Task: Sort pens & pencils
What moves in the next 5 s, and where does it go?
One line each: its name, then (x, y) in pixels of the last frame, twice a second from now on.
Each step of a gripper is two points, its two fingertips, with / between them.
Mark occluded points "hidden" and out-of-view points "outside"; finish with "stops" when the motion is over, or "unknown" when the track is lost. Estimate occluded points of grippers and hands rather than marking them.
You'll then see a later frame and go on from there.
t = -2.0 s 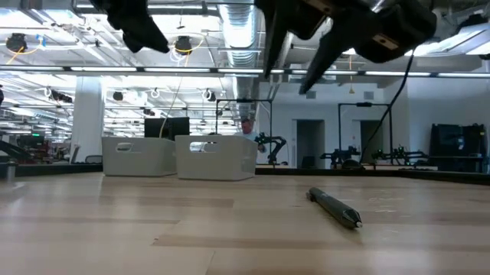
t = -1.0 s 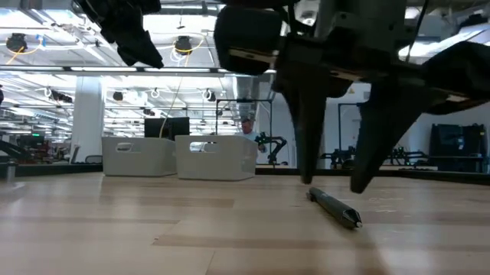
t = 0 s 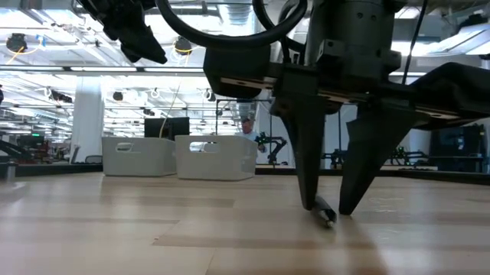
black pen: (322, 209) (313, 189) (304, 168) (285, 125) (261, 54) (257, 15) (257, 6) (256, 7) (254, 6) (249, 3) (245, 1)
robot's left gripper: (165, 61)/(163, 55) (165, 61)/(163, 56) (165, 61)/(163, 56) (166, 62)/(164, 57) (195, 23)/(196, 14) outside outside outside (241, 2)/outside (240, 8)/outside (240, 4)/outside
robot's right gripper: (312, 207)/(352, 213) (327, 210)/(345, 212) (319, 196)/(336, 198) (272, 125)/(285, 129) (253, 54)/(261, 58) (255, 13)/(260, 17) (258, 7)/(263, 11) (257, 9)/(261, 14) (255, 8)/(259, 13) outside/(250, 4) outside/(247, 2)

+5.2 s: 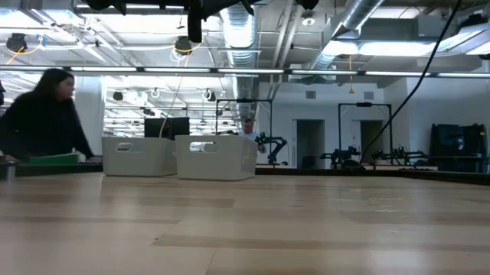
black pen: (244, 1) (244, 2) (244, 2) (244, 2) (244, 2) (244, 3) (241, 11) (232, 40) (221, 61) (209, 70) (182, 97)
robot's left gripper: outside outside outside outside outside outside outside (235, 36)/(236, 33) (224, 57)/(225, 55) (216, 59)/(217, 57) (182, 98)/(184, 97)
robot's right gripper: outside/(246, 3) outside/(246, 3) outside/(246, 3) outside/(246, 3) outside/(246, 3) outside/(246, 3) outside/(249, 5) (263, 21)/(276, 32) (324, 38)/(335, 35) (358, 61)/(367, 66) (356, 82)/(363, 92)

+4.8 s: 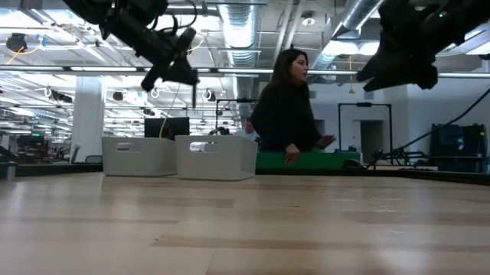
black pen: (194, 89) (164, 111) hidden hidden hidden hidden hidden hidden hidden hidden hidden
robot's left gripper: (198, 83)/(200, 81) (167, 107)/(170, 106) (163, 137)/(165, 136) (169, 142)/(172, 141) (174, 140)/(177, 138) (174, 140)/(176, 139) (170, 142)/(173, 141) (162, 146)/(169, 144) (169, 141)/(179, 138) (193, 77)/(198, 70) (178, 11)/(180, 1)
robot's right gripper: (358, 78)/(366, 88) (353, 79)/(360, 90) (351, 81)/(359, 92) (352, 82)/(360, 92) (352, 82)/(360, 92) (352, 82)/(360, 92) (352, 82)/(360, 92) (352, 82)/(360, 92) (352, 82)/(360, 92) (354, 85)/(362, 94) (360, 49)/(364, 61)

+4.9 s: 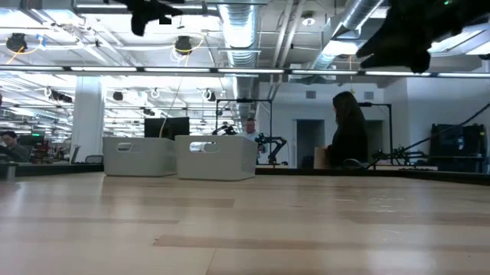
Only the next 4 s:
robot's left gripper: (183, 15)/(186, 5) (159, 16)/(161, 6) (136, 30)/(135, 21) (133, 53)/(132, 45) (136, 80)/(136, 72) stops
robot's right gripper: (354, 57)/(359, 68) (384, 44)/(387, 55) (388, 44)/(389, 56) (377, 62)/(376, 73) (375, 69)/(375, 79) stops

